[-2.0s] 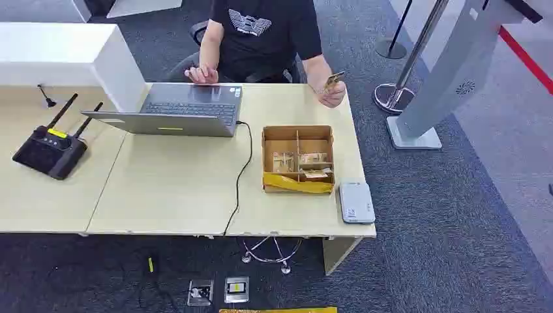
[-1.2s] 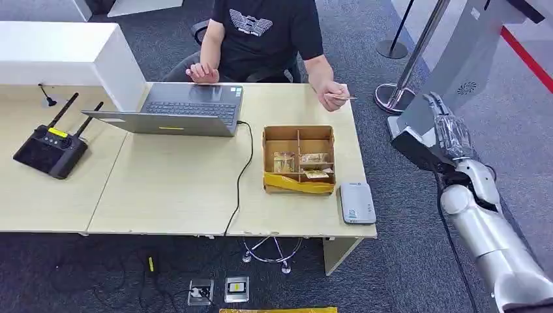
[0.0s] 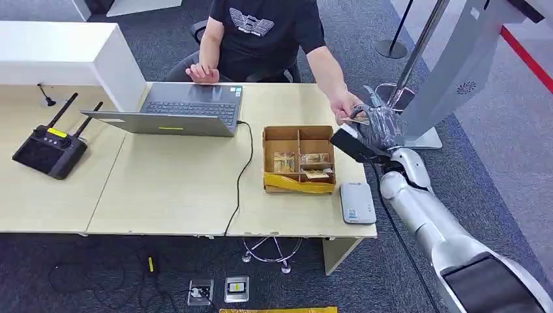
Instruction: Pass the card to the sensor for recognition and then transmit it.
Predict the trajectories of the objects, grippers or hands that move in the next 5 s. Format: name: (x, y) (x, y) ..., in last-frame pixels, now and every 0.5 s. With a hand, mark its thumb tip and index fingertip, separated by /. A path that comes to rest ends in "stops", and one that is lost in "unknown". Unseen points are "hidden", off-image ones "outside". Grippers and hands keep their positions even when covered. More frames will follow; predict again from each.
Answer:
yellow printed card: (355, 120) (366, 118) (384, 146) (378, 170) (381, 190) (380, 204) (374, 205) (369, 205) (365, 206) (360, 208) (357, 200)
human hand on the left: (216, 77)/(208, 73) (215, 77)/(207, 72) (214, 78)/(206, 74) (215, 80)/(207, 81) (216, 80)/(208, 81) (216, 80)/(208, 81) (215, 80)/(208, 81) (214, 76)/(207, 77) (213, 66)/(204, 66) (211, 57)/(201, 55) (271, 10)/(281, 11)
human hand on the right: (351, 117)/(360, 114) (272, 67)/(267, 77) (242, 73)/(241, 80) stops
five-fingered robot hand: (353, 125)/(353, 114) (364, 124)/(363, 114) (380, 151)/(380, 142) (378, 176)/(377, 167) (381, 194)/(381, 186) (381, 205)/(381, 196) (374, 207)/(374, 199) (369, 209)/(368, 201) (364, 211)/(362, 203) (359, 213)/(357, 205) (352, 203)/(350, 194)

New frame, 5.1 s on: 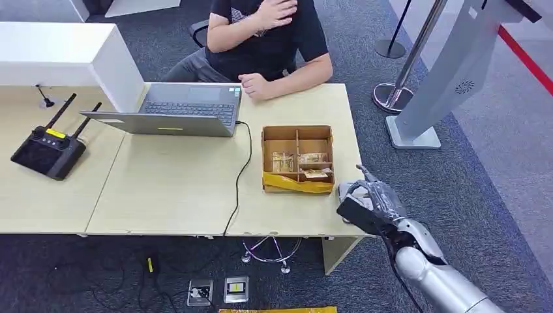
yellow printed card: (357, 199) (349, 150) (322, 113) (306, 114) (291, 98) (278, 71) hidden hidden hidden hidden hidden
human hand on the left: (283, 0)/(296, 3) (279, 9)/(300, 14) (254, 41)/(259, 48) (213, 44)/(213, 49) (211, 43)/(210, 49) (212, 52)/(212, 58) (213, 64)/(211, 70) (214, 76)/(210, 81) (215, 80)/(210, 86) stops
human hand on the right: (240, 76)/(241, 83) (242, 75)/(242, 82) (260, 72)/(258, 84) (297, 89)/(293, 113) (291, 90)/(284, 99) (279, 64)/(280, 60) (272, 81)/(274, 82) (265, 98)/(268, 105) (258, 103)/(263, 112) stops
five-fingered robot hand: (351, 201)/(349, 192) (343, 156)/(342, 147) (319, 119)/(317, 110) (305, 122)/(304, 110) (296, 123)/(301, 94) (298, 127)/(309, 91) (320, 149)/(330, 106) (341, 172)/(351, 122) (342, 190)/(351, 141) (322, 195)/(332, 147) (311, 193)/(322, 146)

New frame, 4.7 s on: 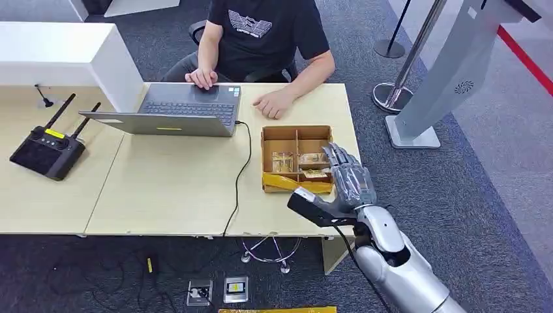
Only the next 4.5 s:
yellow printed card: (315, 174) (315, 174) (315, 174) (315, 174) (315, 174) (315, 174) (317, 175) (315, 172) (300, 150) (279, 116)
five-fingered robot hand: (312, 195)/(323, 147) (310, 192)/(321, 146) (308, 189)/(318, 145) (305, 185)/(315, 144) (304, 184)/(314, 145) (306, 185)/(314, 147) (310, 184)/(314, 160) (310, 180)/(311, 166) (300, 159)/(300, 145) (286, 127)/(286, 113)

